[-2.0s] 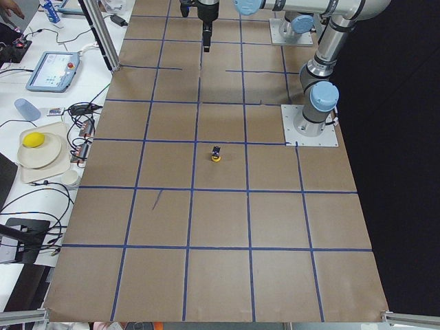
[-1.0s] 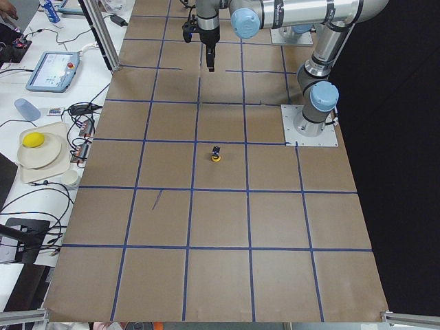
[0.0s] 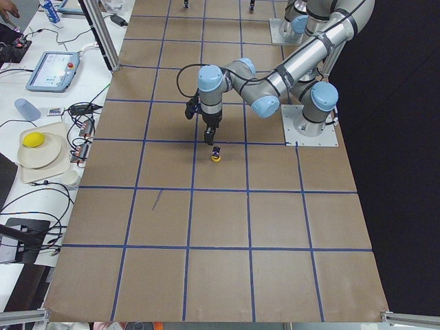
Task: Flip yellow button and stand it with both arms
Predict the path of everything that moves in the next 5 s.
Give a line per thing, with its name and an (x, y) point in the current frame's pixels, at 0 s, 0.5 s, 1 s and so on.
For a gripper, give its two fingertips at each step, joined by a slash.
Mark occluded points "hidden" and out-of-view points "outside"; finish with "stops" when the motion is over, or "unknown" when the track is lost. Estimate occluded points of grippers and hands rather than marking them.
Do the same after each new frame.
yellow button with black body: (216, 154) (216, 154) (216, 154) (216, 153) (216, 153) (213, 120) (209, 86) hidden hidden hidden hidden
black gripper: (209, 144)/(209, 138) (210, 153)/(211, 146) (211, 158)/(213, 152) (212, 156)/(214, 151) (214, 153)/(214, 150) (210, 123)/(211, 119) (206, 91)/(207, 88) (208, 53)/(208, 50) (212, 12)/(212, 9) (213, 9)/(213, 6) (213, 8)/(213, 6)

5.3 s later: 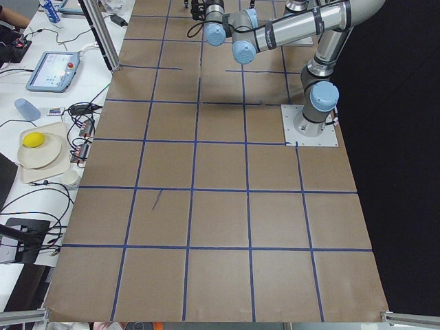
black gripper: (214, 8)/(214, 6) (214, 8)/(214, 6) (214, 8)/(214, 5) (214, 9)/(214, 4) (214, 9)/(214, 3) (214, 10)/(214, 4) (210, 30)/(210, 24) (206, 49)/(206, 43) (206, 55)/(206, 50) (206, 58)/(206, 53) (208, 60)/(208, 54)

